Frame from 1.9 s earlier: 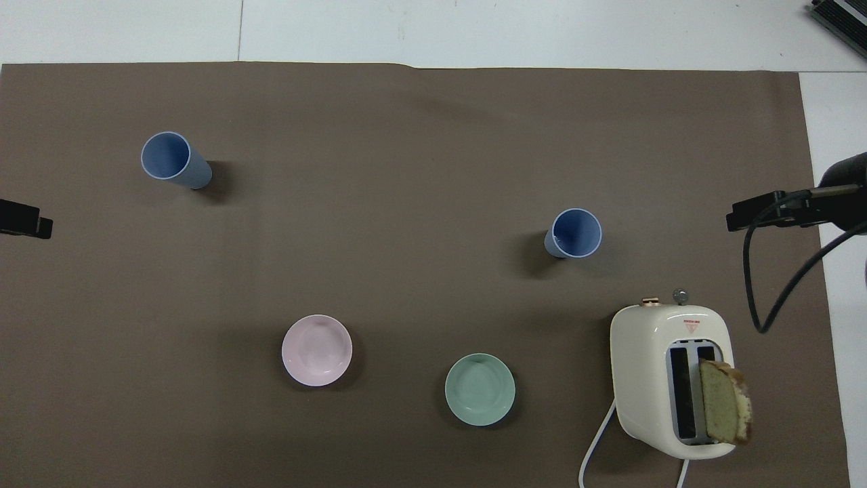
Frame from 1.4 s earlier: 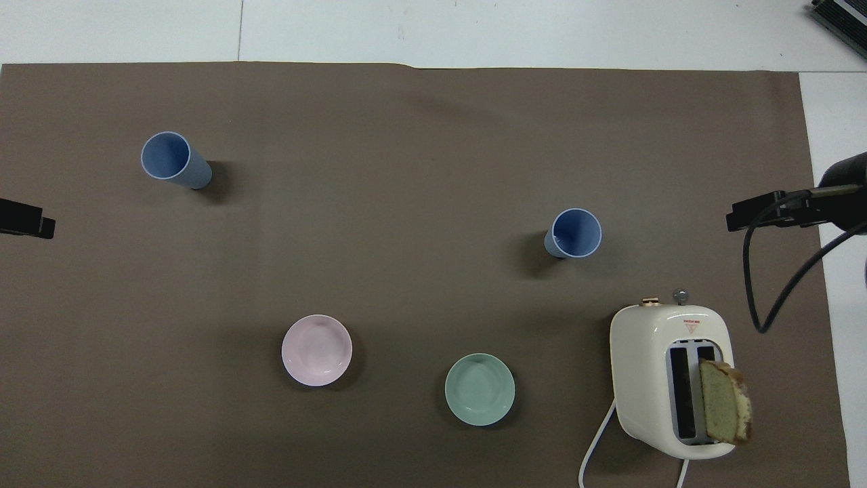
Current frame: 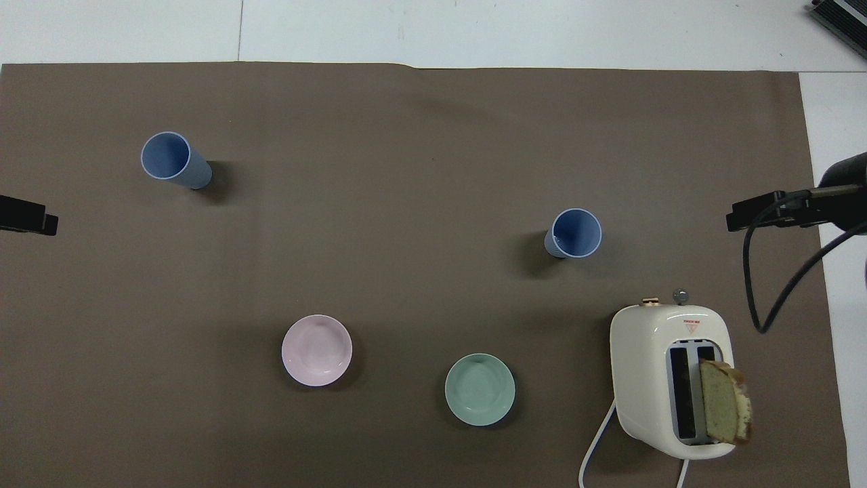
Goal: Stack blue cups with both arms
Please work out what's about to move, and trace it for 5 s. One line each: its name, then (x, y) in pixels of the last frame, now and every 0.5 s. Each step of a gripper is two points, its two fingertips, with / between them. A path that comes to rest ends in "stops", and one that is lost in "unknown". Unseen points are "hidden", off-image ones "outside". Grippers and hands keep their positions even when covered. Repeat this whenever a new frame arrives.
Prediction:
blue cup: (175, 160) (175, 160) (175, 160) (175, 160) (175, 160) (245, 168) (331, 187) (386, 222) stops
robot's left gripper: (46, 224)/outside (53, 197)/outside (106, 153)/(40, 151) (149, 140)/(95, 140) (165, 158)/(130, 158) (192, 153)/(190, 153) (318, 189)/(316, 189) (369, 217)/(362, 216) (374, 212)/(326, 208) (260, 202)/(198, 201) (107, 196)/(31, 193)
robot's right gripper: (799, 219)/(732, 222) (799, 219)/(732, 223) (799, 219)/(732, 223) (799, 219)/(732, 223) (799, 219)/(732, 223) (799, 219)/(732, 223) (799, 219)/(732, 223) (799, 219)/(732, 223) (799, 219)/(732, 223) (813, 219)/(745, 221) (773, 226)/(711, 228)

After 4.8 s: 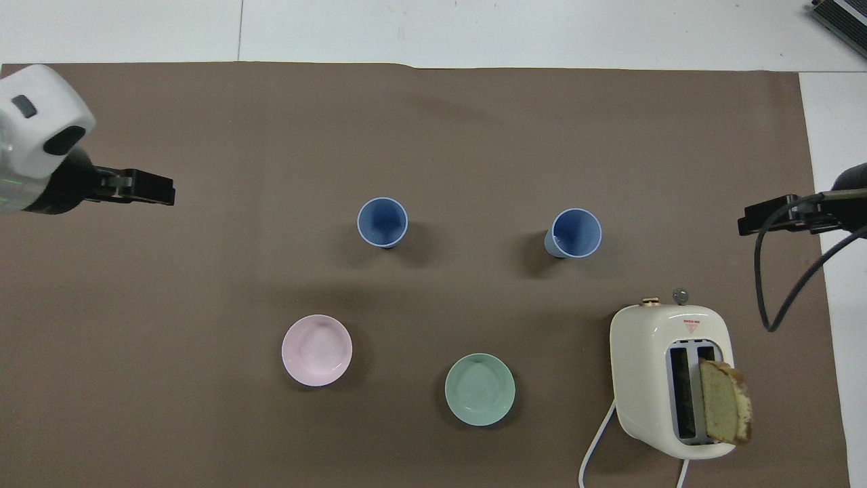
blue cup: (573, 233) (573, 233) (573, 233) (573, 233) (575, 232) (576, 220) (532, 196) (438, 192) (388, 201) (379, 209) (380, 218)
robot's left gripper: (169, 195)/(100, 192) (73, 202)/outside (76, 207)/outside (86, 215)/(9, 213) (82, 214)/(4, 212) (76, 214)/outside stops
robot's right gripper: (811, 225)/(744, 227) (722, 229)/(666, 232) (697, 226)/(643, 230) (638, 226)/(589, 230) (615, 232)/(585, 234) (599, 228)/(596, 228) (557, 196)/(554, 195) (452, 205)/(449, 205) (410, 212)/(407, 211) (408, 218)/(405, 217) (422, 214)/(390, 205)

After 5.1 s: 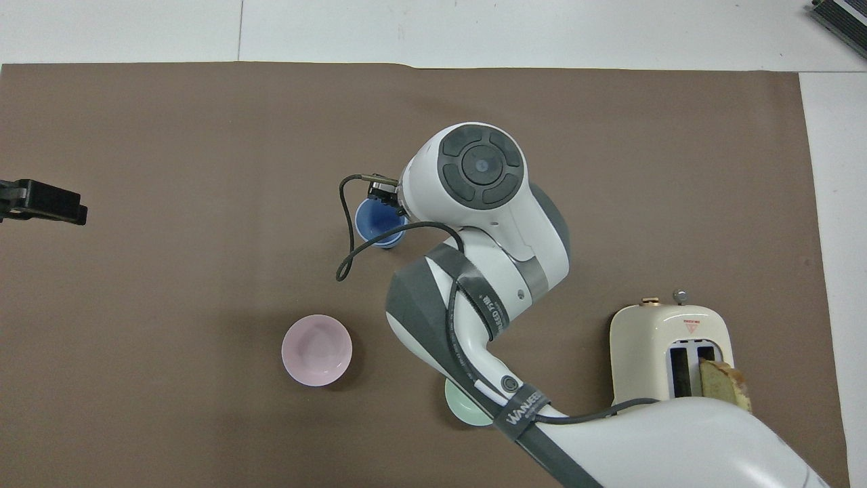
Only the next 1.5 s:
robot's right gripper: (433, 211)/(390, 199) (544, 187)/(483, 175) (738, 184)/(663, 184) (839, 194)/(762, 196)

